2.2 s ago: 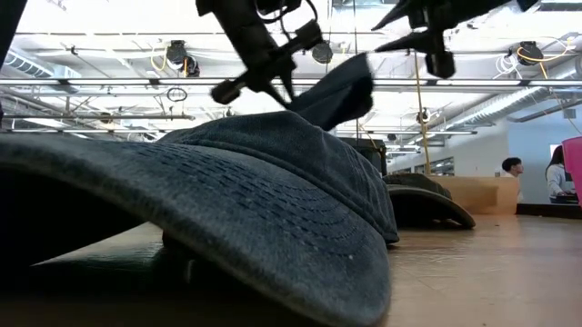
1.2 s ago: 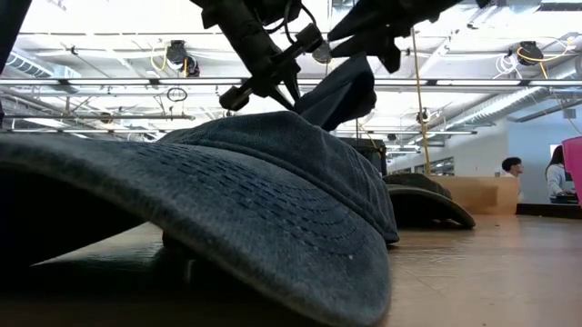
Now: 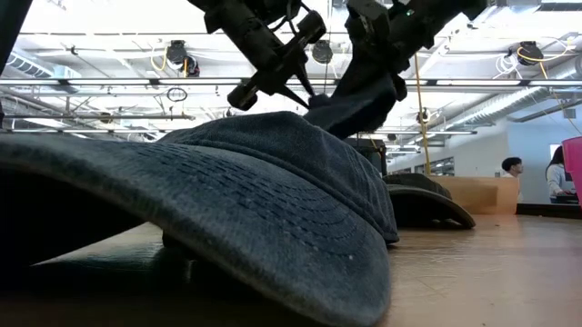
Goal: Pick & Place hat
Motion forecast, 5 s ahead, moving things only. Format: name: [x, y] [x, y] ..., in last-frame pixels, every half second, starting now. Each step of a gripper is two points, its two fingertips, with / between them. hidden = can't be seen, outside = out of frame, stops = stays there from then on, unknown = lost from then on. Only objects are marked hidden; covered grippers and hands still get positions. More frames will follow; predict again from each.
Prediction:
navy blue baseball cap: [349, 118] [359, 105] [419, 71] [467, 56] hidden hidden hidden hidden hidden hidden hidden
pink plastic bin: [575, 169] [575, 169] [575, 169] [575, 169] [575, 169] [575, 169] [557, 181] [538, 193] stops
robot's left gripper: [308, 106]/[316, 98] [289, 74]/[301, 57] [257, 30]/[265, 10] [231, 35]/[238, 16] [230, 43]/[240, 26] [236, 35]/[249, 18] [245, 28]/[256, 10] [245, 28]/[256, 11] [244, 24]/[256, 5] stops
robot's right gripper: [335, 99]/[335, 99] [363, 72]/[363, 72] [433, 12]/[433, 12] outside outside outside outside outside outside outside [543, 95]/[553, 112]

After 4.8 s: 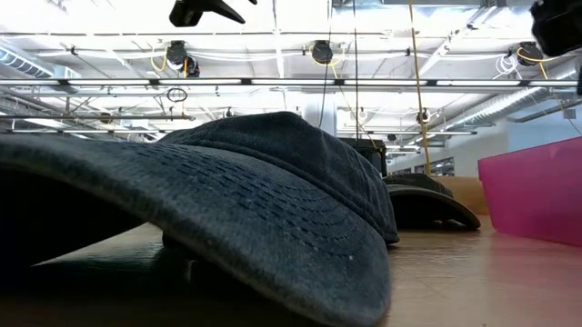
pink plastic bin: [538, 193] [539, 193] [540, 193] [541, 193] [540, 193] [539, 193] [539, 193] [539, 193] [539, 193] [547, 191] [564, 184]
robot's right gripper: outside [564, 152]/[580, 166] outside outside [463, 91]/[464, 93] [489, 106]/[489, 106] outside [560, 159]/[560, 160] outside outside outside

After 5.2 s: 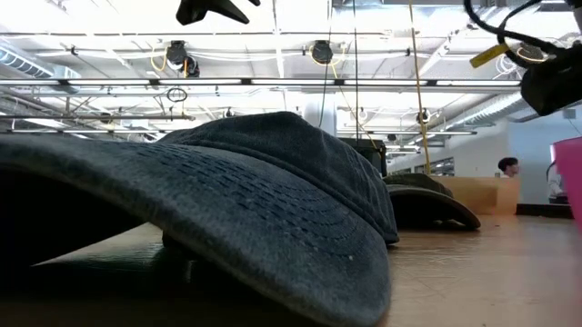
robot's left gripper: [249, 23]/[259, 5] [249, 22]/[259, 4] [250, 20]/[260, 2] [250, 18]/outside [250, 12]/outside outside outside outside outside outside outside
robot's right gripper: outside outside [434, 88]/[434, 88] [397, 93]/[397, 93] [416, 51]/[416, 52] [336, 16]/[336, 16] [330, 30]/[331, 35] [412, 29]/[413, 29] [420, 46]/[420, 46] [419, 54]/[419, 54] [408, 40]/[408, 41]

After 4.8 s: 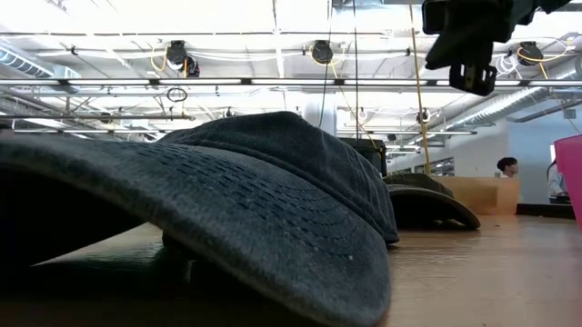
olive green baseball cap: [418, 203] [418, 203] [418, 203] [418, 203] [420, 204] [402, 200] [322, 176] [211, 148] hidden hidden hidden
robot's left gripper: outside outside [373, 82]/[380, 68] [384, 149]/[393, 140] [381, 186]/[388, 184] [377, 189]/[379, 188] [323, 145]/[323, 145] [225, 128]/[224, 127] [158, 174]/[151, 174] [168, 152]/[162, 154] [204, 73]/[213, 68]
robot's right gripper: [426, 62]/[426, 63] [416, 24]/[416, 24] outside [414, 3]/[414, 3] [413, 9]/[413, 9] [409, 22]/[409, 22] [410, 27]/[410, 27] [405, 53]/[405, 53] [392, 27]/[392, 27] [390, 25]/[390, 27] outside

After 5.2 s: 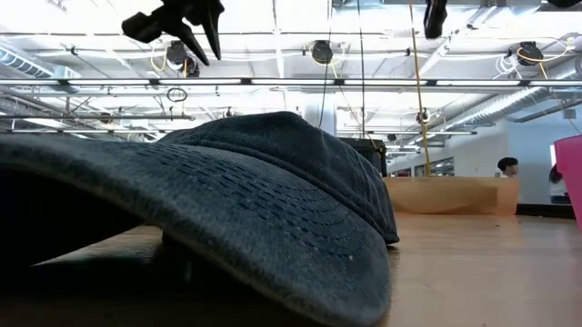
olive green baseball cap: hidden hidden hidden hidden hidden hidden hidden [171, 107] [160, 128] hidden hidden
robot's left gripper: [210, 67]/[221, 61] [196, 116]/[229, 109] [159, 158]/[195, 158] [163, 182]/[194, 180] [161, 189]/[179, 188] [152, 179]/[153, 179] [161, 105]/[162, 105] [155, 98]/[156, 98] [146, 117]/[146, 117] [154, 138]/[155, 138] [150, 141]/[151, 141]

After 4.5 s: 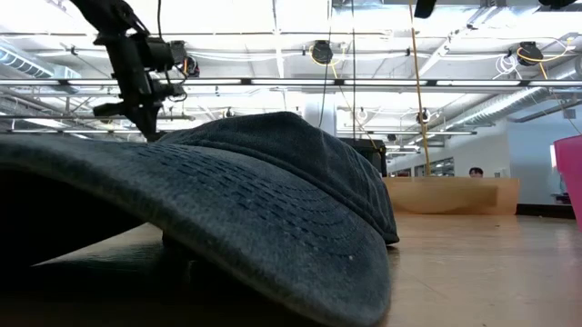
robot's left gripper: [154, 138]/[155, 138] [150, 141]/[151, 141] [151, 141]/[152, 140] [146, 143]/[148, 143] [141, 145]/[152, 142] [154, 143]/[169, 137] [154, 127]/[162, 122] [138, 139]/[145, 137] [146, 150]/[153, 149] [150, 147]/[158, 147] [137, 141]/[143, 141]

